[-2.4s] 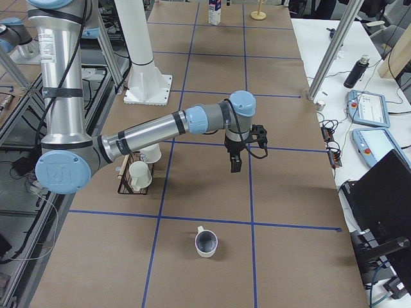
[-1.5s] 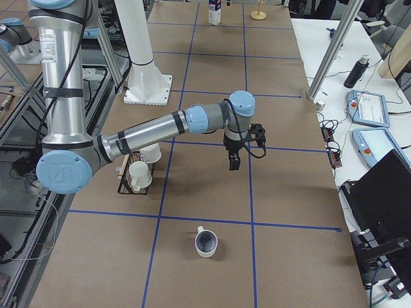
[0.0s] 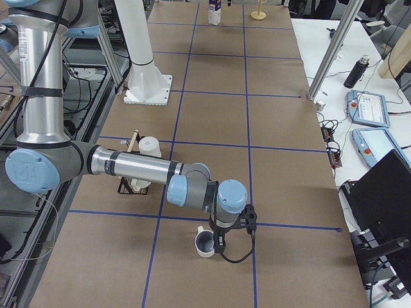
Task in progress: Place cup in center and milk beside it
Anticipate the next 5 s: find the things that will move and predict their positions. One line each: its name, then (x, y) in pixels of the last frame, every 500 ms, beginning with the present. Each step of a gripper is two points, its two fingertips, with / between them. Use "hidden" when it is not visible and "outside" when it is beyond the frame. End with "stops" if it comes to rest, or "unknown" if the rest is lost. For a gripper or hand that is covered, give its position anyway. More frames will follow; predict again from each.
white mug with dark interior: (206, 243) (206, 243) (206, 243) (208, 238) (217, 218) (226, 197) (233, 152) (231, 95) (228, 87) (233, 84) (240, 86)
robot's right gripper: (216, 221)/(217, 246) (214, 237)/(214, 262) (210, 242)/(209, 267) (207, 245)/(207, 269) (210, 250)/(210, 253) (230, 210)/(231, 211) (247, 139)/(248, 140) (236, 97)/(237, 97) (230, 87)/(230, 87) (238, 84)/(239, 84) (246, 87)/(247, 87)

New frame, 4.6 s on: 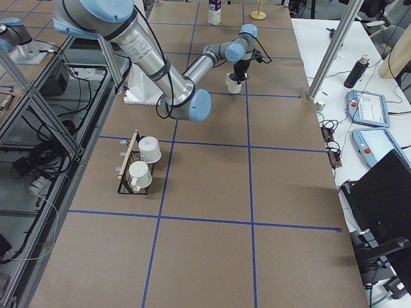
white mug with dark interior: (234, 83) (241, 86) (243, 88) (244, 89) (244, 89) (244, 89) (244, 89) (244, 89) (244, 89) (244, 89) hidden
robot's left gripper: (223, 7)/(221, 12) (223, 6)/(221, 11) (223, 6)/(221, 11) (223, 6)/(221, 11) (217, 4)/(217, 9) outside/(215, 1) outside outside/(213, 0) stops
robot's right gripper: (240, 84)/(240, 84) (247, 87)/(247, 88) (247, 88)/(248, 89) (247, 85)/(251, 89) (252, 80)/(260, 90) (254, 97)/(261, 108) (252, 104)/(259, 116) (250, 107)/(257, 119) (250, 108)/(257, 120) stops

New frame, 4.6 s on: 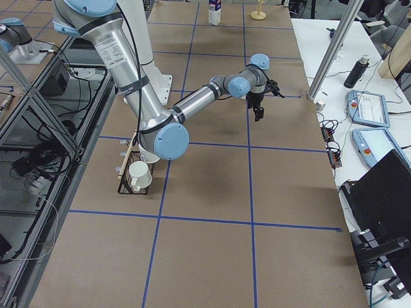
blue and white milk carton: (215, 11) (215, 11) (215, 11) (215, 11) (215, 11) (215, 11) (215, 11) (215, 11) (224, 13) (239, 17) (250, 30)
robot's left gripper: outside/(214, 2) (206, 0)/(215, 2) (206, 1)/(214, 2) (205, 2)/(214, 4) (204, 3)/(213, 5) (204, 4)/(213, 6) (204, 4)/(212, 6) (205, 5)/(212, 6) (210, 5)/(216, 5) (229, 9)/(235, 9) (243, 26)/(250, 27)
robot's right gripper: (249, 109)/(256, 121) (248, 111)/(255, 123) (247, 112)/(254, 124) (247, 112)/(254, 124) (247, 112)/(253, 124) (247, 113)/(253, 124) (247, 113)/(253, 125) (245, 114)/(252, 126) (244, 116)/(250, 129) (242, 139)/(246, 154) (237, 167)/(239, 185)

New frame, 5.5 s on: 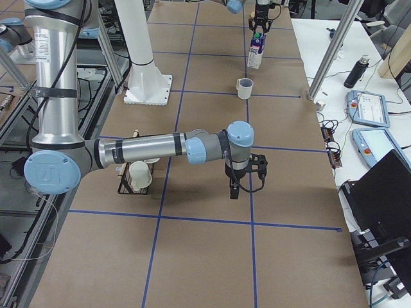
blue and white milk carton: (256, 51) (260, 68) (261, 71) stops
robot's left gripper: (248, 51)/(256, 52) (251, 62)/(259, 64) (251, 65)/(259, 67) (248, 67)/(258, 69) (246, 60)/(260, 62) (244, 39)/(256, 40) (242, 21)/(246, 24) (234, 5)/(232, 12) (224, 6)/(222, 11) (220, 6)/(219, 11) (219, 6)/(218, 10)
robot's right gripper: (232, 178)/(232, 197) (229, 176)/(228, 197) (229, 176)/(228, 196) (229, 175)/(228, 196) (230, 172)/(230, 193) (231, 170)/(231, 191) (232, 170)/(232, 190) (234, 168)/(236, 188) (238, 164)/(241, 183) (239, 161)/(242, 179) (238, 160)/(241, 178)

